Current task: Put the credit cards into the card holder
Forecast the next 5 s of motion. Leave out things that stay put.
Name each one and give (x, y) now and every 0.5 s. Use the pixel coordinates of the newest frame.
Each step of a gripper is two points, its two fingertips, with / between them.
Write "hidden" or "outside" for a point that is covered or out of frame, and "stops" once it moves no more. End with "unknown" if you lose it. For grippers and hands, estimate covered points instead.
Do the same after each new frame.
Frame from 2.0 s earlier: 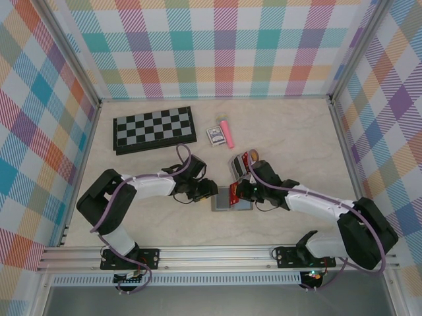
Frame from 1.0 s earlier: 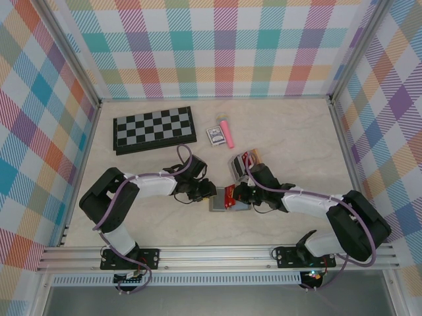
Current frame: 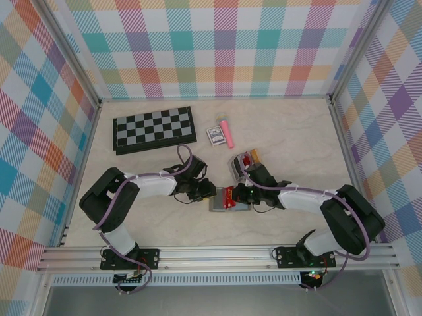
red credit card: (229, 197) (231, 197) (228, 198) (224, 199) stops
robot's left gripper: (211, 197)/(215, 195) (212, 196)/(215, 195) (212, 196)/(215, 195) (212, 196)/(215, 195) (212, 196)/(215, 195) (210, 197)/(214, 195) (204, 190)/(210, 187) (206, 182)/(212, 179) stops
robot's right gripper: (232, 197)/(233, 197) (234, 195)/(234, 195) (230, 198)/(232, 198) (228, 200)/(232, 201) (225, 200)/(228, 201) (223, 194)/(232, 197) (228, 165)/(247, 163) (232, 164)/(245, 160) (237, 166)/(246, 163) (241, 164)/(246, 162) (242, 161)/(246, 160)

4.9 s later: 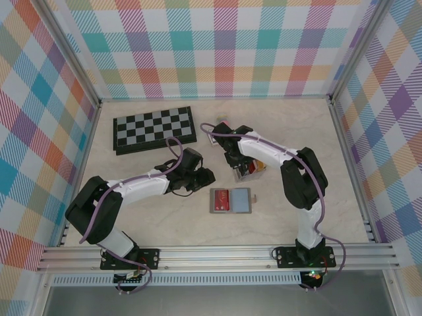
black credit card: (241, 169) (239, 164) (236, 160) (233, 158) (228, 161) (226, 170) (227, 182) (227, 194) (228, 199) stops
robot's left gripper: (205, 183)/(212, 179) (205, 183)/(212, 179) (211, 172)/(217, 167) (225, 158)/(229, 152) (227, 153)/(227, 153) (218, 179)/(218, 179) (223, 193)/(223, 193) stops
robot's right gripper: (242, 162)/(246, 160) (243, 159)/(245, 158) (242, 155)/(242, 155) (236, 153)/(237, 154) (237, 154)/(238, 156) (236, 189)/(241, 191) (245, 197)/(249, 199) stops

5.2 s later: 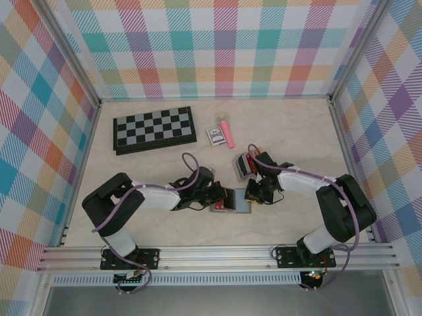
black credit card: (229, 199) (231, 199) (232, 199) (235, 199) (238, 200) stops
robot's left gripper: (225, 196)/(225, 196) (228, 196)/(228, 196) (226, 197)/(226, 197) (231, 197)/(233, 196) (229, 198)/(230, 198) (233, 199)/(233, 199) (226, 196)/(230, 195) (224, 175)/(232, 172) (233, 170)/(241, 166) (234, 170)/(238, 168) (230, 170)/(235, 169)
robot's right gripper: (247, 200)/(249, 201) (247, 200)/(249, 201) (247, 200)/(249, 201) (246, 199)/(249, 200) (247, 199)/(250, 200) (246, 199)/(249, 200) (247, 193)/(253, 195) (264, 162)/(273, 165) (262, 161)/(272, 163) (261, 159)/(272, 160) (255, 159)/(266, 159)

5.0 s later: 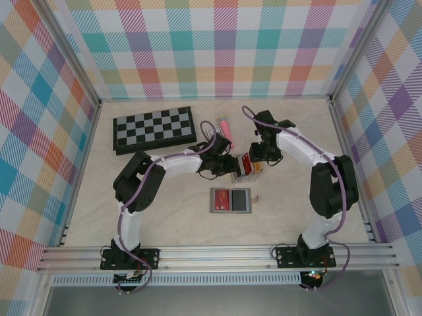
gold credit card: (256, 161) (256, 162) (258, 161) (257, 159) (254, 156) (251, 153) (246, 150) (243, 147) (243, 151) (248, 171) (252, 192)
robot's left gripper: (230, 170)/(235, 169) (230, 170)/(235, 169) (230, 170)/(235, 169) (230, 170)/(235, 169) (229, 171)/(235, 169) (222, 164)/(232, 158) (236, 152)/(241, 144) (240, 143)/(240, 143) (240, 144)/(240, 144) (224, 164)/(231, 159) (208, 193)/(218, 190)
robot's right gripper: (255, 159)/(266, 159) (256, 160)/(266, 159) (258, 158)/(265, 157) (260, 155)/(262, 155) (258, 151)/(258, 151) (256, 153)/(256, 153) (248, 147)/(248, 147) (247, 146)/(249, 149) (246, 148)/(247, 150) (251, 164)/(251, 164) (253, 196)/(254, 196)

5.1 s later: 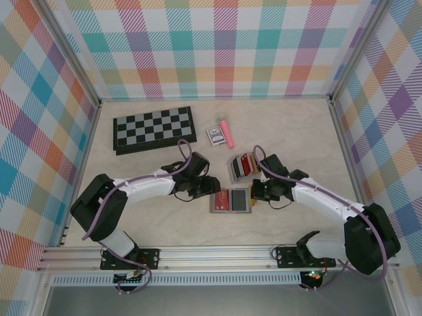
black credit card: (239, 200) (237, 199) (235, 199) (233, 198) (231, 198) (230, 198) (225, 199) (224, 199) stops
gold credit card: (253, 196) (249, 194) (244, 192) (240, 190) (238, 189) (238, 189) (238, 191) (236, 192) (235, 194) stops
robot's right gripper: (253, 194)/(253, 194) (250, 193)/(251, 193) (245, 187)/(247, 187) (240, 189)/(241, 189) (238, 188)/(239, 188) (237, 189)/(239, 190) (242, 189)/(243, 190) (244, 185)/(245, 185) (235, 193)/(236, 193) stops

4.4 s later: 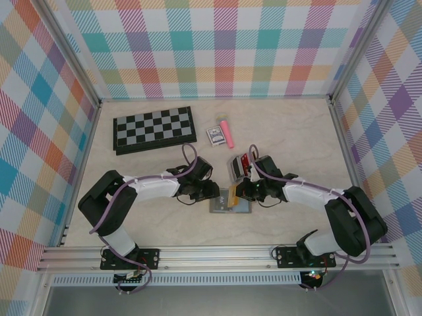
gold credit card: (233, 196) (234, 196) (235, 197) (231, 197) (229, 199) (227, 199) (228, 199) (228, 199) (226, 199) stops

